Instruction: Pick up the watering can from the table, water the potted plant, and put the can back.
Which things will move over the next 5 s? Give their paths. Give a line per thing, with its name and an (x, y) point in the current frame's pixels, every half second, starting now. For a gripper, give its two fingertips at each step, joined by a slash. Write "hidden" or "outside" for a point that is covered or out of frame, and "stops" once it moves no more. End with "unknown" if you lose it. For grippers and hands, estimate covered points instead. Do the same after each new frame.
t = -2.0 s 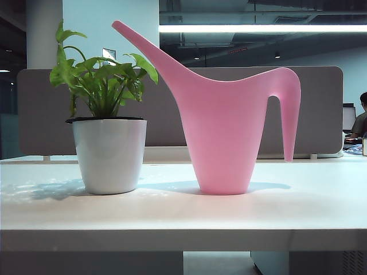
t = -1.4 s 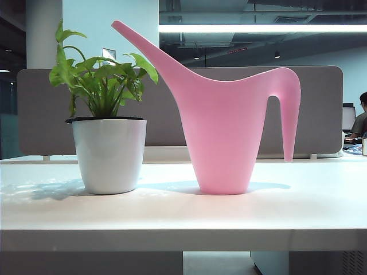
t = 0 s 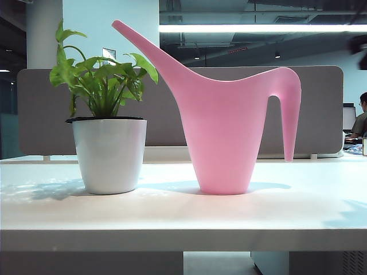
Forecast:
pink watering can: (221, 119) (221, 119) (221, 119) (231, 89) (243, 52) (252, 29) (257, 33) (260, 34) stops
robot's right gripper: (361, 61)/(365, 61) (295, 98)/(324, 97) (272, 108)/(300, 108) (274, 106)/(285, 106) (279, 9)/(289, 3) outside outside outside outside outside outside

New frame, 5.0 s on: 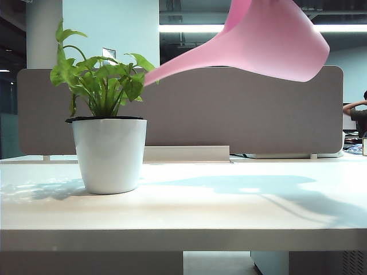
pink watering can: (260, 36) (252, 30) (238, 32) (226, 119) (221, 119) (216, 115) stops
robot's left gripper: (40, 4)/(40, 4) (40, 4)/(40, 4) (40, 4)/(40, 4) (39, 0)/(39, 0) (39, 0)/(39, 0) (39, 0)/(39, 0) outside outside outside outside outside
robot's right gripper: outside outside (281, 2)/outside (275, 103)/(287, 103) (268, 102)/(290, 103) (263, 100)/(302, 101) (313, 71)/(331, 72) (349, 19)/(350, 20) outside outside outside

